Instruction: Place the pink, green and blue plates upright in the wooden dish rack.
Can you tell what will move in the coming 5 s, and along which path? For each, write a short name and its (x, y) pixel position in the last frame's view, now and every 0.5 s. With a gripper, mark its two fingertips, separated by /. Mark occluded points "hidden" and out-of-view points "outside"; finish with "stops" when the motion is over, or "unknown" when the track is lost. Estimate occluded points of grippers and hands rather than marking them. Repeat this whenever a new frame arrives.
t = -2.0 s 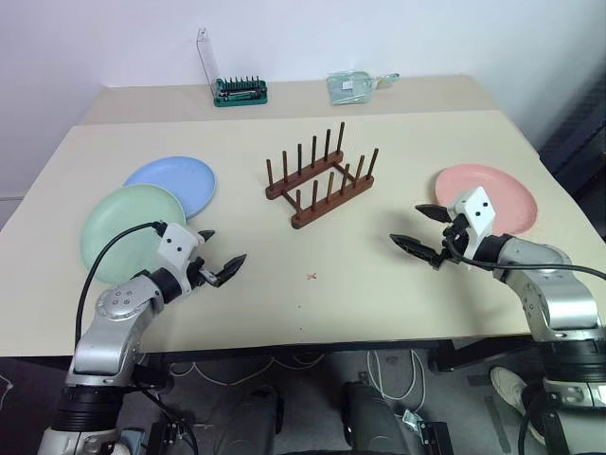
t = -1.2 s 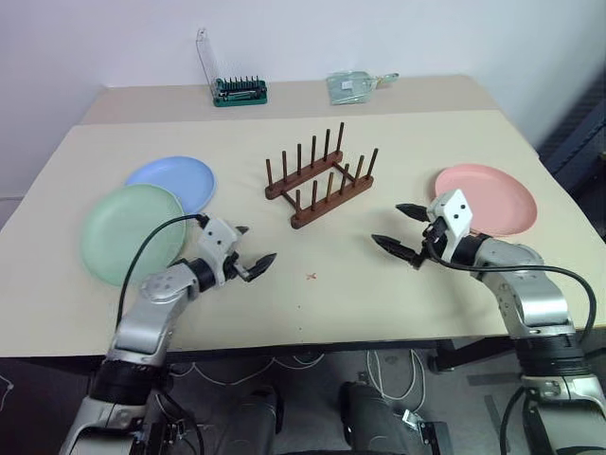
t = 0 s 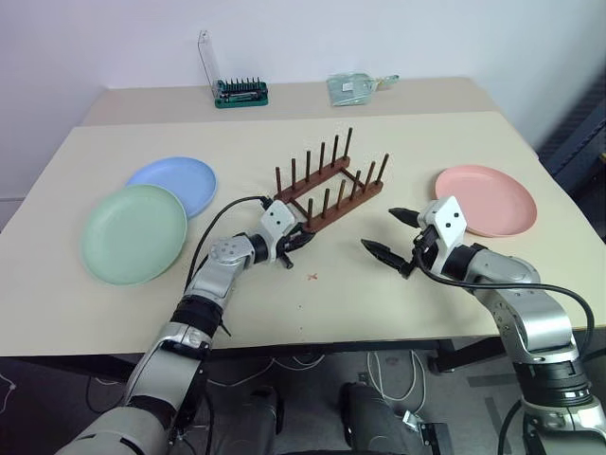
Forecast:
wooden dish rack: (330, 186) (334, 218) (334, 218) (336, 209) stops
pink plate: (487, 200) (487, 200) (487, 200) (487, 200) (487, 200) (487, 200) (492, 175) (412, 112) (397, 144) (392, 171) (392, 171)
left gripper: (306, 224)/(316, 233) (294, 250)/(301, 265) (278, 272)/(282, 281) (294, 249)/(299, 253) (288, 238)/(291, 242) (320, 249)/(324, 253) (317, 249)/(321, 253) (319, 249)/(322, 253) (319, 248)/(323, 252) (318, 246)/(322, 250) (243, 191)/(269, 202)
right gripper: (387, 209)/(360, 239) (398, 234)/(375, 266) (386, 256)/(383, 261) (376, 237)/(373, 241) (413, 239)/(408, 246) (471, 210)/(459, 227) (465, 194)/(460, 201) (419, 118)/(415, 120) (413, 127)/(407, 128) (421, 117)/(413, 116) (347, 128)/(331, 169)

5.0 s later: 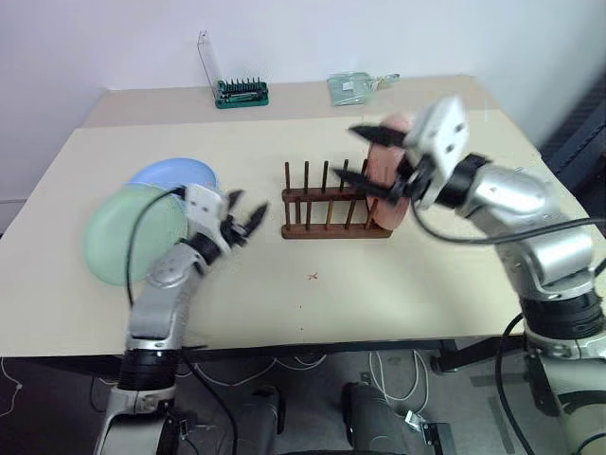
green plate: (134, 234) (134, 234) (134, 234) (143, 223) (199, 126) (256, 118) (278, 110) (299, 108) (319, 106) (331, 130) (341, 145)
left gripper: (243, 191)/(269, 202) (28, 224)/(55, 203) (101, 267)/(104, 249) (100, 258)/(102, 252) (135, 137)/(140, 131) (192, 119)/(198, 114) (209, 136)/(221, 137) (224, 171)/(246, 182) (239, 206)/(271, 227) (254, 223)/(285, 246) (253, 223)/(287, 246)
right gripper: (347, 128)/(331, 169) (298, 174)/(286, 209) (294, 176)/(282, 210) (294, 178)/(282, 212) (296, 142)/(283, 196) (281, 149)/(278, 186) (286, 154)/(287, 167) (301, 141)/(299, 150) (316, 129)/(311, 132) (329, 133)/(324, 134) (342, 133)/(332, 134)

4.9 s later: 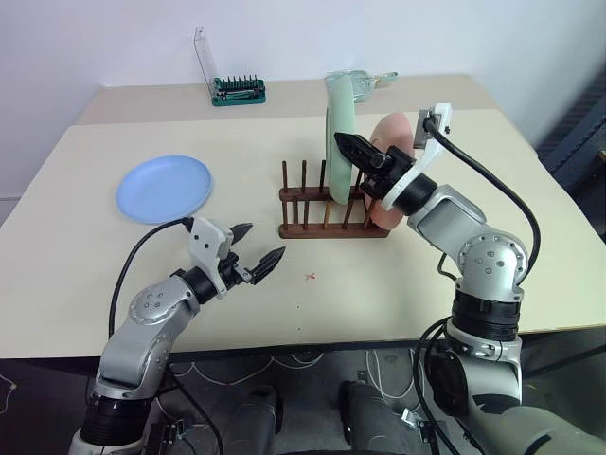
green plate: (341, 139) (344, 169) stops
blue plate: (165, 189) (165, 189) (165, 189) (165, 189) (165, 189) (181, 177) (240, 98) (266, 63) (263, 54) (255, 59) (255, 75)
left gripper: (253, 224)/(286, 246) (256, 221)/(289, 244) (256, 221)/(290, 244) (163, 196)/(200, 187) (148, 212)/(161, 194) (147, 203)/(151, 195) (187, 120)/(191, 115) (204, 83)/(209, 78) (190, 78)/(209, 61) (37, 67)/(44, 37) (105, 181)/(145, 174)
right gripper: (339, 132)/(334, 134) (352, 136)/(324, 136) (363, 121)/(329, 140) (318, 94)/(289, 141) (292, 103)/(269, 155) (293, 115)/(272, 167) (270, 127)/(260, 179) (268, 109)/(264, 152) (261, 122)/(263, 137) (251, 129)/(252, 137) (248, 112)/(243, 115)

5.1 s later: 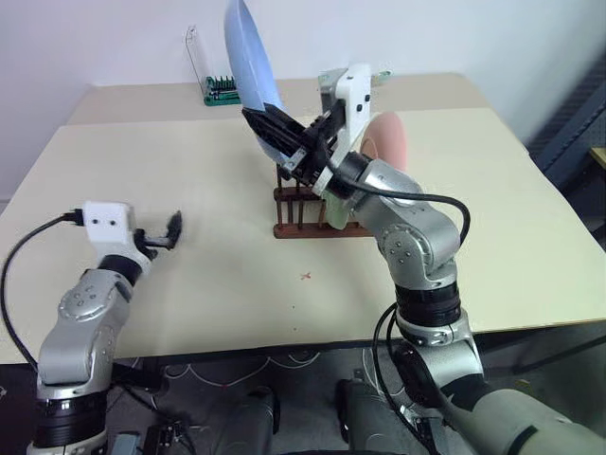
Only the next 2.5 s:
blue plate: (256, 79) (269, 129) (285, 150) (288, 173) (295, 173) (295, 173)
left gripper: (132, 210)/(180, 209) (204, 227)/(241, 244) (209, 228)/(246, 246) (214, 228)/(251, 246) (222, 227)/(258, 246) (225, 227)/(259, 246)
right gripper: (247, 107)/(241, 110) (260, 127)/(256, 129) (278, 134)/(274, 136) (302, 117)/(263, 118) (361, 62)/(318, 92) (440, 179)/(408, 211)

